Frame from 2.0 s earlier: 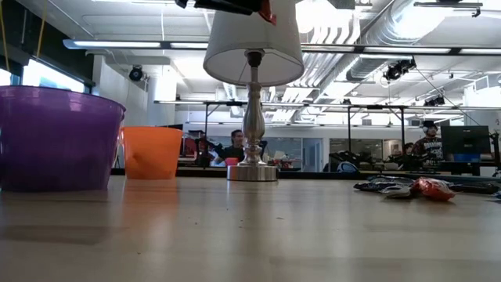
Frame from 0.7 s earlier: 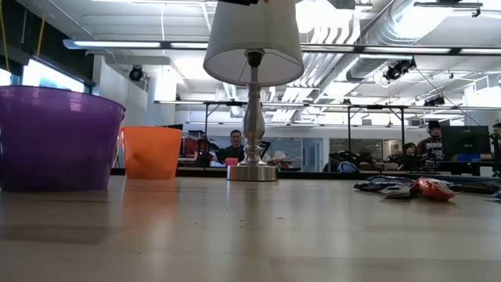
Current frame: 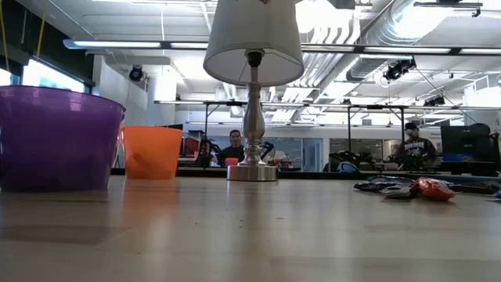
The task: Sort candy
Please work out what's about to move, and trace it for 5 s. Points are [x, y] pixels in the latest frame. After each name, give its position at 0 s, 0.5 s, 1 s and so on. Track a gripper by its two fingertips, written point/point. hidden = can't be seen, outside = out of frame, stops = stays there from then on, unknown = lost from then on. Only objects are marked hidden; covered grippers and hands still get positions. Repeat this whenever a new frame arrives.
orange candy packet: [264, 1] [283, 1] hidden hidden hidden hidden hidden hidden hidden [281, 0] hidden

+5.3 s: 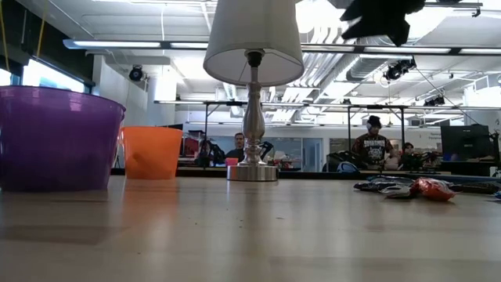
robot's left gripper: outside outside outside outside outside outside [200, 16]/[201, 14] [239, 19]/[240, 18] outside outside outside
robot's right gripper: [340, 23]/[342, 38] [332, 61]/[338, 71] [325, 76]/[330, 84] [326, 77]/[332, 85] [323, 76]/[331, 84] [323, 76]/[331, 84] [315, 65]/[323, 76] [315, 65]/[323, 76] [315, 65]/[323, 76] [314, 67]/[322, 77] [316, 67]/[323, 80]

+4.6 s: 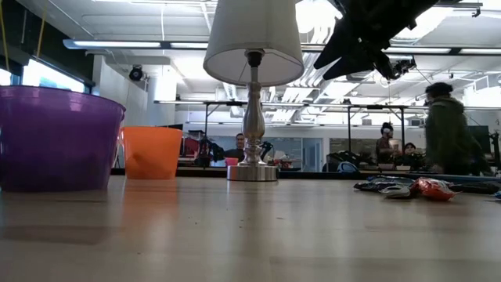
orange candy packet: [433, 189] [433, 189] [433, 189] [434, 189] [435, 189] [435, 190] [429, 190] [367, 116] hidden hidden hidden
small silver candy packet: [397, 191] [397, 191] [397, 191] [397, 191] [397, 191] [396, 191] [393, 191] [385, 192] stops
robot's left gripper: outside outside [271, 22]/[269, 16] [232, 45]/[228, 41] [227, 52]/[222, 48] [230, 49]/[226, 46] [248, 35]/[245, 31] [244, 16]/[239, 9] outside outside outside
robot's right gripper: [315, 69]/[323, 78] [323, 72]/[331, 86] [420, 121]/[436, 132] [425, 191]/[452, 203] [429, 206]/[450, 214] [440, 210]/[441, 211] [432, 209]/[432, 209] [373, 149]/[373, 149] [320, 3]/[320, 3] outside outside

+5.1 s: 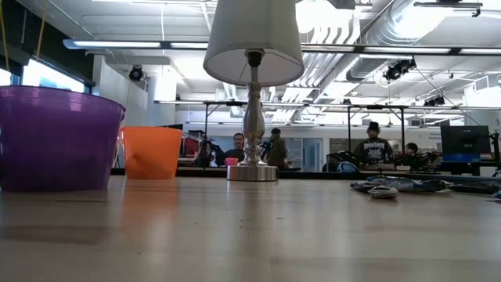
robot's right gripper: outside outside outside outside outside outside [330, 11]/[336, 19] [342, 26]/[339, 29] [316, 33]/[329, 41] [321, 53]/[327, 69] [334, 49]/[336, 70]

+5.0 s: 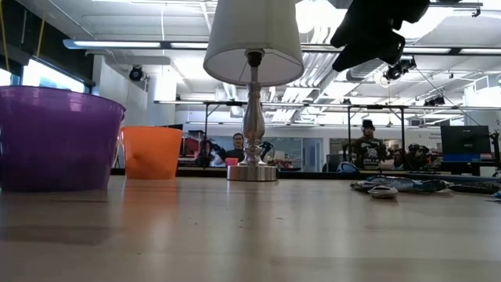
robot's left gripper: outside outside outside outside outside outside outside outside outside [202, 10]/[202, 4] [213, 26]/[213, 22]
robot's right gripper: [334, 49]/[336, 70] [334, 49]/[336, 70] [334, 49]/[336, 70] [334, 49]/[336, 70] [334, 49]/[336, 70] [334, 49]/[336, 70] [334, 49]/[336, 70] [327, 47]/[331, 69] [337, 46]/[345, 74] [483, 128]/[484, 129] outside

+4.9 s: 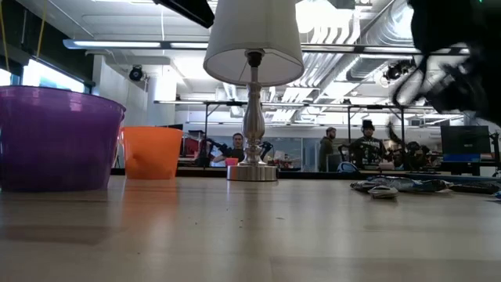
blue and white candy bar: [497, 195] [496, 194] [495, 193] [493, 191] [490, 182] [488, 173] [431, 148] [357, 80] [295, 2] [277, 2] hidden
robot's left gripper: [212, 25]/[212, 21] [219, 29]/[221, 25] [221, 29]/[222, 24] [220, 29]/[222, 23] [221, 28]/[222, 23] [221, 28]/[222, 22] [221, 25]/[221, 17] outside outside outside outside
robot's right gripper: outside outside outside outside outside outside [476, 192]/[476, 192] [328, 70]/[328, 71] outside outside outside

